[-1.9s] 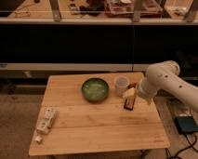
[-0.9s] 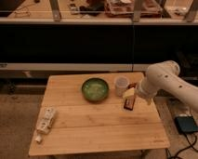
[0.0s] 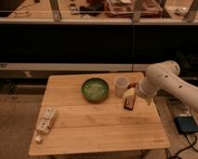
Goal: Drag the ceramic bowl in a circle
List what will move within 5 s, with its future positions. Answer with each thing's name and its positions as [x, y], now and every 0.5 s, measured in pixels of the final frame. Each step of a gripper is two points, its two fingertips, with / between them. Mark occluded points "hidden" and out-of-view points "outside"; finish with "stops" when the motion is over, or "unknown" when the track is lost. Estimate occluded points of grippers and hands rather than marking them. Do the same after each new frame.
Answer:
green ceramic bowl: [95, 90] [95, 90] [95, 90] [95, 90] [95, 90] [95, 90] [94, 90] [89, 91] [86, 93] [84, 96] [99, 102]
robot's right gripper: [145, 102]/[123, 98] [145, 102]/[123, 97] [130, 99]/[110, 92] [118, 100]/[101, 90] [111, 101]/[95, 92] [108, 98]/[92, 90] [103, 97]/[93, 92] [101, 96]/[96, 94] [100, 96]/[95, 94] [98, 96]/[97, 96] [113, 101]/[111, 101]

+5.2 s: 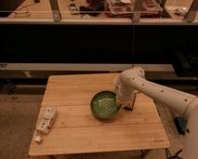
green ceramic bowl: [105, 105] [101, 125] [85, 133] [73, 126] [70, 113] [77, 104] [93, 102] [103, 110] [102, 121] [93, 129] [87, 127]
robot's right gripper: [119, 105]/[118, 105] [119, 120]/[117, 120] [99, 126]/[98, 126] [88, 118]/[87, 119] [83, 106]/[82, 107] [91, 101]/[90, 101] [108, 101]/[107, 101] [117, 105]/[116, 106] [117, 114]/[116, 114] [108, 120]/[107, 121] [94, 119]/[93, 119]

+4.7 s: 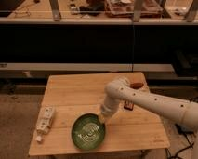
green ceramic bowl: [88, 132] [86, 123] [84, 115] [81, 106] [95, 109] [106, 113] [102, 123] [88, 132] [77, 129] [69, 121] [76, 110]
robot's right gripper: [103, 121]/[102, 122] [89, 117]/[88, 117] [86, 110]/[85, 110] [95, 103]/[94, 103] [113, 107]/[112, 107] [120, 107]/[119, 107] [117, 114]/[116, 115] [102, 120]/[101, 121] [89, 120]/[88, 121] [83, 113]/[82, 113] [90, 106]/[88, 106]

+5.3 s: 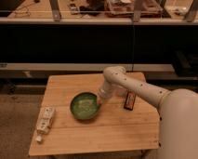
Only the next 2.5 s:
green ceramic bowl: [85, 106] [102, 107] [109, 115] [105, 129] [90, 137] [75, 134]
robot's right gripper: [99, 105]/[98, 104] [115, 106]/[114, 106] [123, 111]/[122, 111] [119, 120]/[118, 121] [105, 126]/[104, 126] [90, 124]/[89, 124]

